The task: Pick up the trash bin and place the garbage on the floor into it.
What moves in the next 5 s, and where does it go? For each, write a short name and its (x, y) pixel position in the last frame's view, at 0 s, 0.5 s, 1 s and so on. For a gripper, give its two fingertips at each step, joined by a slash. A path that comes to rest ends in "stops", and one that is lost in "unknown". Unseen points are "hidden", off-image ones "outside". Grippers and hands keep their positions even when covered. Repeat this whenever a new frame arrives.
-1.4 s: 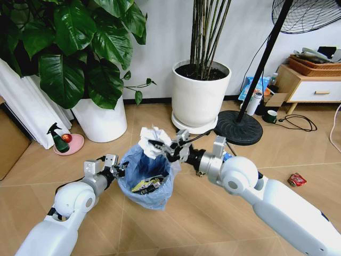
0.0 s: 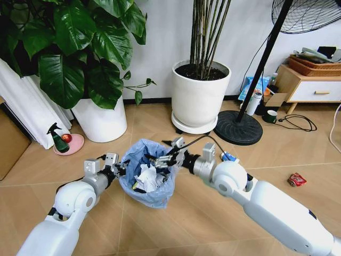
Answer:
trash bin with blue liner: (149, 174) (148, 174) (148, 174) (147, 174) (147, 174) (147, 174) (147, 174) (146, 173) (141, 172) stops
crumpled white paper: (149, 178) (148, 178) (147, 178) (146, 179) (146, 178) (146, 178) (146, 178) (144, 177) stops
crumpled brown paper: hidden hidden hidden (201, 169) (201, 169) (201, 169) (200, 169) (200, 169) (200, 165) (200, 144) (186, 116)
robot's left gripper: (129, 162)/(129, 162) (128, 162)/(128, 162) (127, 163)/(127, 163) (126, 163)/(126, 163) (126, 162)/(126, 162) (126, 162)/(126, 162) (126, 161)/(127, 161) (123, 161)/(124, 161) stops
robot's right gripper: (163, 139)/(148, 151) (195, 125)/(180, 132) (218, 135)/(202, 139) (215, 155)/(201, 159) (205, 164)/(192, 168) (206, 168)/(194, 172) (204, 170)/(197, 171) (202, 171)/(202, 171) (202, 167)/(202, 167) (203, 143)/(203, 143) (189, 117)/(189, 117)

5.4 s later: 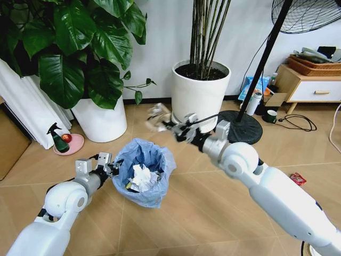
trash bin with blue liner: (143, 173) (143, 173) (142, 172) (141, 171) (137, 171) (136, 170) (135, 170) (136, 171) (136, 170) (133, 167) (133, 165)
crumpled white paper: (143, 178) (143, 178) (141, 178) (140, 178) (136, 177) (134, 176) (134, 176) (135, 177) (135, 177) (132, 174) (132, 172)
crumpled brown paper: (159, 118) (140, 141) (140, 151) (141, 160) (139, 163) (137, 163) (136, 163) (137, 163) (138, 163) (135, 161) (136, 158)
blue and white paper cup: hidden (230, 159) hidden hidden hidden (230, 159) (230, 159) (231, 163) (234, 172) hidden hidden
robot's left gripper: (123, 161)/(123, 161) (123, 161)/(123, 161) (123, 161)/(124, 161) (123, 160)/(123, 160) (116, 160)/(116, 160) (115, 160)/(115, 160) (114, 160)/(114, 160) (115, 160)/(115, 160) (115, 159)/(115, 159) (112, 158)/(112, 158) (112, 155)/(112, 155)
robot's right gripper: (163, 123)/(163, 123) (147, 148)/(147, 148) (152, 150)/(145, 157) (173, 128)/(157, 138) (204, 124)/(186, 131) (236, 135)/(215, 140) (244, 143)/(223, 147) (242, 143)/(221, 148) (237, 146)/(217, 150) (223, 151)/(206, 157) (202, 165)/(190, 173)

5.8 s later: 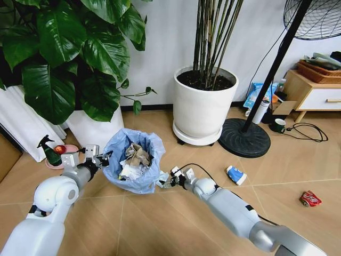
trash bin with blue liner: (134, 161) (133, 160) (133, 159) (133, 159) (133, 159) (134, 159) (135, 159) (136, 160) (136, 162) (137, 165) (139, 167)
crumpled white paper: (133, 169) (132, 168) (132, 167) (132, 167) (132, 166) (133, 166) (134, 167) (135, 168) (135, 170) (136, 172) (138, 174)
crumpled brown paper: (137, 155) (137, 154) (137, 154) (137, 153) (137, 153) (138, 153) (138, 153) (140, 155) (140, 156) (141, 159) (143, 162)
light blue face mask: (161, 179) (161, 179) (161, 179) (161, 179) (161, 179) (162, 178) (165, 177) (172, 167) (177, 146) (175, 120) (153, 126)
robot's left gripper: (112, 153)/(112, 153) (112, 152)/(112, 152) (112, 151)/(112, 151) (112, 151)/(112, 151) (112, 151)/(112, 151) (112, 151)/(112, 151) (113, 151)/(113, 151) (114, 152)/(114, 152) (114, 154)/(114, 154) (117, 156)/(117, 156) (119, 158)/(119, 158)
robot's right gripper: (171, 171)/(160, 180) (171, 175)/(160, 184) (169, 175)/(159, 185) (168, 175)/(157, 185) (166, 178)/(160, 183) (166, 180)/(164, 182) (167, 180)/(167, 180) (176, 170)/(176, 170) (180, 147)/(180, 147) (179, 121)/(179, 121) (153, 130)/(153, 130)

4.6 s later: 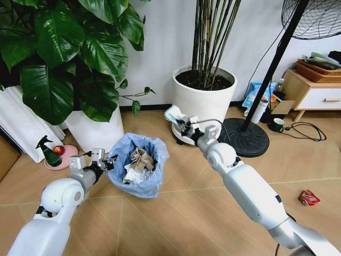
light blue face mask: (174, 115) (148, 129) (137, 143) (131, 161) (130, 171) (128, 172) stops
robot's right gripper: (174, 118)/(174, 118) (152, 136)/(152, 136) (139, 152)/(139, 152) (142, 155)/(137, 159) (152, 144)/(139, 155) (176, 130)/(159, 139) (213, 128)/(195, 133) (244, 142)/(227, 143) (253, 169)/(237, 166) (246, 182)/(231, 178) (243, 183)/(228, 179)

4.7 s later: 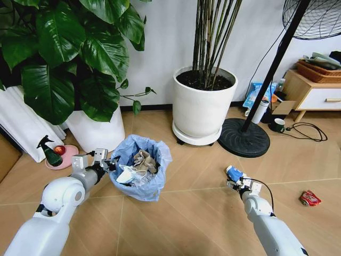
blue and white paper cup: (236, 175) (235, 174) (235, 173) (235, 172) (237, 169) (240, 166) (227, 149) (204, 131) (172, 124) (149, 134) (138, 152)
robot's right gripper: (243, 184)/(228, 179) (243, 182)/(228, 178) (236, 179)/(229, 177) (234, 179)/(230, 178) (232, 177)/(232, 177) (234, 172)/(234, 172) (221, 152)/(221, 152) (196, 140)/(195, 140) (165, 135)/(164, 135) (144, 152)/(144, 152) (143, 160)/(142, 161)

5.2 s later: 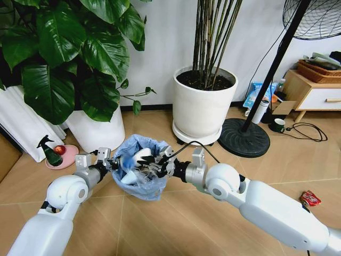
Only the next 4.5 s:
blue and white paper cup: (135, 159) (127, 163) (126, 162) (124, 164) stops
robot's right gripper: (142, 159)/(138, 163) (156, 143)/(144, 153) (187, 126)/(170, 133) (226, 129)/(207, 133) (252, 148)/(230, 151) (259, 157)/(236, 157) stops

